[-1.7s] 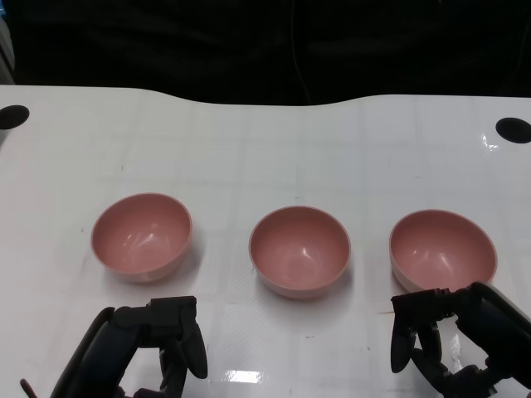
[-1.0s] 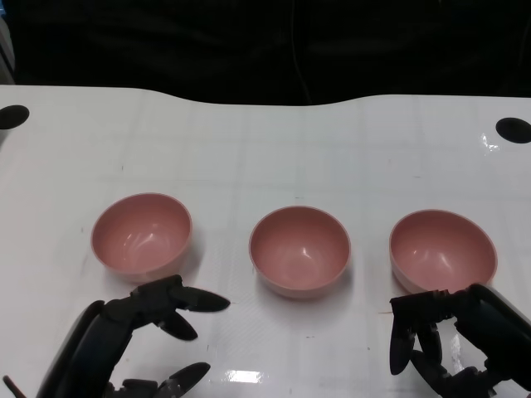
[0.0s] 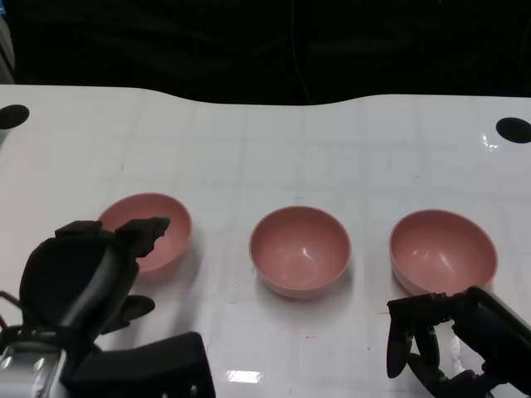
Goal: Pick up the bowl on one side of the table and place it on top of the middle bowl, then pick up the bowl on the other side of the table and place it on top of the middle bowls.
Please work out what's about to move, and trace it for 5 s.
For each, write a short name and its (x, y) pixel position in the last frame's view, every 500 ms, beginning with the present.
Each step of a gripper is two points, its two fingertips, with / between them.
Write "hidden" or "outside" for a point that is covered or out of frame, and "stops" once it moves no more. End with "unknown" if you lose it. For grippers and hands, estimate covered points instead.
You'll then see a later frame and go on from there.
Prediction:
pink bowl: (142, 237) (137, 237) (131, 231) (132, 201) (184, 181) (249, 180) (286, 196) (299, 219) (300, 241) (300, 249) (300, 249)
left gripper: (154, 304)/(168, 221) (145, 291)/(155, 240) (145, 283)/(156, 250) (151, 250)/(162, 220) (196, 239)/(200, 212) (247, 240)/(252, 208) (274, 254)/(284, 221) (281, 272)/(295, 242) (279, 286)/(307, 258) (279, 288)/(329, 241) (275, 287)/(339, 220)

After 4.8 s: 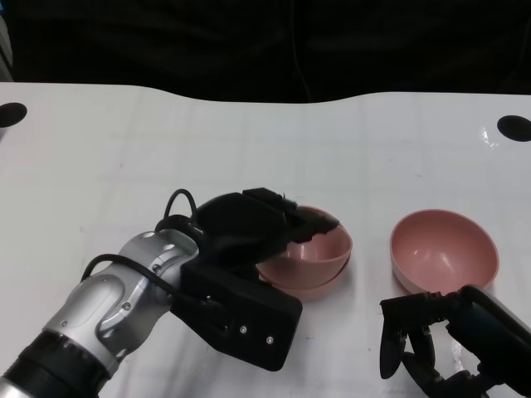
pink bowl: (443, 255) (443, 255) (443, 255) (443, 255) (443, 255) (443, 255) (443, 255) (443, 255) (444, 251) (441, 229) (404, 197)
left gripper: (278, 288)/(339, 223) (272, 287)/(339, 216) (249, 296)/(289, 223) (223, 308)/(237, 238) (170, 336)/(199, 341) (166, 334)/(189, 348) (170, 336)/(192, 353) (179, 341)/(202, 358) (183, 345)/(207, 364) stops
right gripper: (402, 353)/(384, 379) (401, 353)/(383, 377) (400, 354)/(382, 377) (400, 353)/(381, 376) (408, 343)/(389, 365) (406, 318)/(377, 299) (420, 316)/(393, 234) (442, 332)/(408, 239) (438, 320)/(408, 254) (429, 284)/(417, 254) (393, 253)/(392, 225)

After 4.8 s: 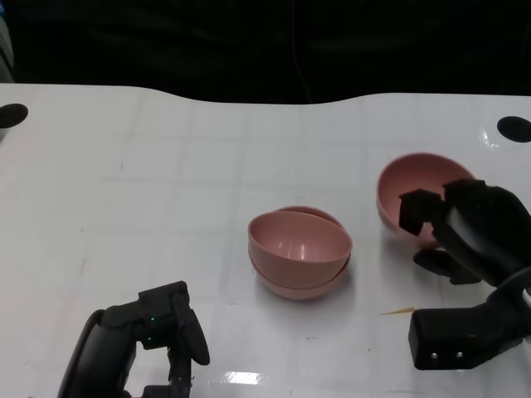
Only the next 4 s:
pink bowl: (300, 249) (300, 249) (299, 248) (297, 247) (295, 245) (298, 245) (289, 245) (292, 245) (294, 245)
pink bowl: (430, 201) (354, 188) (317, 194) (306, 213) (295, 232) (298, 232) (289, 232) (292, 232) (294, 232)
right gripper: (413, 258)/(412, 233) (353, 244)/(352, 210) (326, 241)/(316, 197) (320, 243)/(294, 190) (314, 246)/(272, 183) (342, 271)/(304, 206) (380, 293)/(351, 259) (396, 312)/(375, 315) (406, 324)/(389, 348)

